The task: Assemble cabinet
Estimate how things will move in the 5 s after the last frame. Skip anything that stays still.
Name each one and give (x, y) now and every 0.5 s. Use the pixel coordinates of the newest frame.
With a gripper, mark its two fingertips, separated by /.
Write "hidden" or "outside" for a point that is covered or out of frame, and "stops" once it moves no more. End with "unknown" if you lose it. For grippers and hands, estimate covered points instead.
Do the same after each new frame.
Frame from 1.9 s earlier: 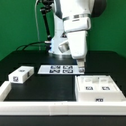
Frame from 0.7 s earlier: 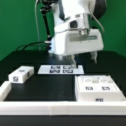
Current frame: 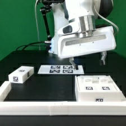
white cabinet body with doors: (98, 90) (98, 90) (98, 90) (97, 90) (94, 89) (93, 87) (94, 84) (95, 82) (96, 80) (96, 79) (97, 81)
gripper: (77, 69)/(98, 65) (81, 76)/(104, 72) (80, 87)/(102, 82) (82, 89)/(98, 86) (88, 88)/(90, 87) (88, 85)/(89, 85) (90, 71)/(90, 71) (92, 64)/(93, 64) (92, 61)/(93, 61) (94, 56)/(94, 56) (97, 52)/(97, 52)

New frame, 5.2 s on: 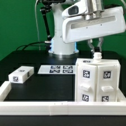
gripper: (97, 53)/(97, 53) (96, 54)/(100, 54) (68, 60)/(86, 58) (34, 62)/(55, 60) (35, 62)/(56, 60) (24, 62)/(44, 60) (19, 63)/(40, 61) (14, 67)/(34, 66) (11, 68)/(32, 66) (9, 67)/(29, 67) (8, 69)/(28, 69)

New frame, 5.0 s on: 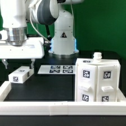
white rectangular cabinet top: (21, 74) (21, 74) (22, 74) (23, 74) (44, 63) (59, 46) (66, 43) (76, 40) (80, 40) (92, 39) (95, 44)
gripper: (8, 69)/(28, 69) (9, 72)/(29, 72) (13, 76)/(29, 75) (15, 75)/(29, 75) (34, 65)/(48, 65) (50, 47)/(66, 46) (50, 47)/(66, 46) (64, 42)/(81, 40) (68, 41)/(86, 40) (84, 41)/(103, 39) (87, 43)/(106, 41)

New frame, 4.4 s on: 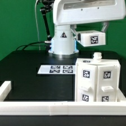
white rectangular cabinet top: (91, 38) (95, 43) (98, 48) (99, 50) (100, 53) (100, 53) (100, 53) (99, 53) (99, 53) stops
gripper: (81, 40)/(100, 38) (86, 43)/(106, 41) (88, 49)/(108, 46) (88, 53)/(107, 51) (89, 55)/(108, 52) (89, 55)/(109, 52) (89, 55)/(109, 52) (90, 54)/(110, 53) (90, 54)/(108, 54) (92, 53)/(105, 54) (94, 53)/(99, 56)

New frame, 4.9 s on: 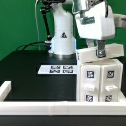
gripper: (93, 53)/(100, 55) (98, 53)/(96, 56) (100, 52)/(93, 57) (104, 49)/(96, 55) (107, 38)/(103, 40) (103, 40)/(111, 41) (96, 43)/(117, 39) (91, 45)/(120, 39) (90, 46)/(118, 41) (92, 48)/(114, 42) (92, 52)/(109, 46)

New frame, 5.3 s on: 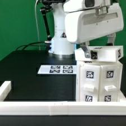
gripper: (91, 57)/(109, 50) (93, 56)/(106, 51) (90, 55)/(108, 52) (89, 55)/(109, 52) (90, 55)/(109, 53) (93, 54)/(107, 53) (96, 54)/(104, 54) (101, 53)/(101, 55) (103, 52)/(98, 56) (106, 45)/(101, 48) (104, 44)/(105, 46)

